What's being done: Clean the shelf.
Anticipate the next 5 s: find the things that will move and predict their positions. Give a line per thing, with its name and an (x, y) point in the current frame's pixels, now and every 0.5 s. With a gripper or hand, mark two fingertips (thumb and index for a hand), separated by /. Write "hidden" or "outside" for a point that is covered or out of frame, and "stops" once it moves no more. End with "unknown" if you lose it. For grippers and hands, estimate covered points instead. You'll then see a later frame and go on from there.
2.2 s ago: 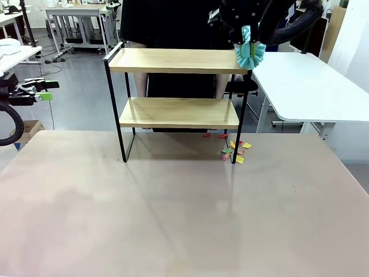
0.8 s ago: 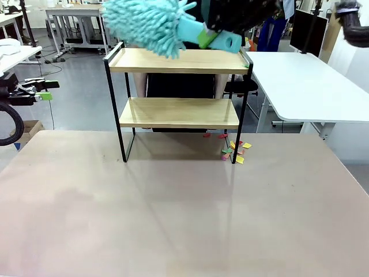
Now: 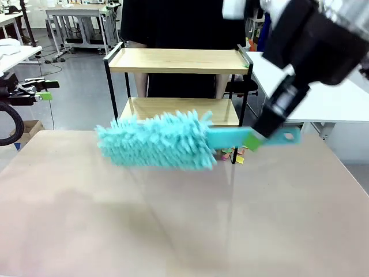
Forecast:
turquoise microfiber duster: (184, 140) (227, 185) (243, 190) (242, 190) (242, 190) (242, 189) (233, 158) (233, 143) (239, 136) (243, 130) (244, 127)
robot's left gripper: (52, 97)/(59, 84) (52, 97)/(59, 84) (52, 97)/(59, 84) (52, 97)/(59, 84) (52, 97)/(59, 84) (52, 97)/(59, 85) (41, 91)/(55, 79) (36, 94)/(55, 84) (60, 113)/(73, 103) (81, 124)/(92, 112) (80, 126)/(92, 114)
robot's right gripper: (248, 140)/(246, 143) (291, 180)/(290, 184) (310, 193)/(308, 196) (309, 192)/(307, 195) (309, 192)/(308, 196) (309, 192)/(308, 196) (306, 158)/(305, 161) (293, 138)/(294, 141) (308, 134)/(310, 137) (318, 131)/(320, 134) (318, 132)/(320, 135)

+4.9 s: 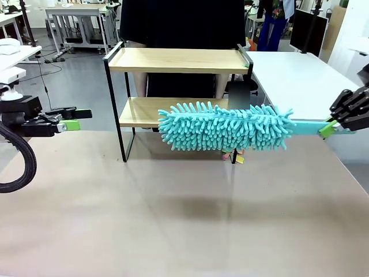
robot's left gripper: (80, 126)/(91, 114) (85, 127)/(97, 114) (119, 132)/(127, 114) (154, 133)/(155, 115) (166, 136)/(167, 119) (178, 137)/(180, 121) (186, 142)/(189, 125) (194, 134)/(195, 131) stops

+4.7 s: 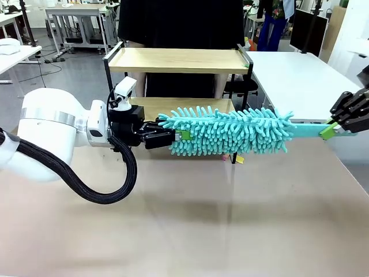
turquoise microfiber duster: (244, 130) (245, 133) (246, 134) (243, 133) (221, 91) (153, 45) (62, 12) (26, 16) (35, 54) (37, 72) (36, 75)
robot's left gripper: (193, 136)/(194, 133) (193, 136)/(194, 133) (193, 136)/(194, 133) (193, 136)/(194, 134) (172, 101)/(173, 98) (125, 30)/(124, 28) outside outside (9, 61)/(4, 61) (16, 83)/(12, 84) (18, 85)/(13, 86)
robot's right gripper: (317, 128)/(328, 140) (321, 104)/(337, 119) outside outside stops

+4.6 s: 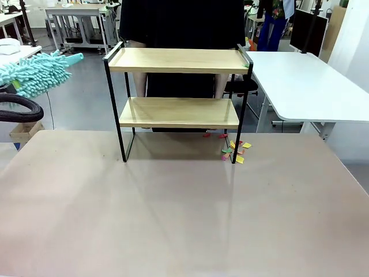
turquoise microfiber duster: (36, 74) (37, 75) (37, 76) (37, 77) (38, 78) (38, 78) (37, 80) (37, 81) (37, 81) (37, 79) (46, 86)
hand on the left: outside outside outside (71, 87)/(79, 100) (66, 65)/(73, 78) (64, 61)/(71, 74) (63, 61)/(71, 75) (63, 61)/(71, 75) (63, 60)/(71, 75) (64, 59)/(72, 73) (68, 66)/(75, 78)
robot's left gripper: (17, 83)/(12, 83) (18, 85)/(13, 86) (18, 85)/(13, 86) (18, 85)/(13, 86) (18, 86)/(13, 86) (25, 86)/(1, 88) (27, 86)/(4, 89) (9, 66)/outside outside outside outside

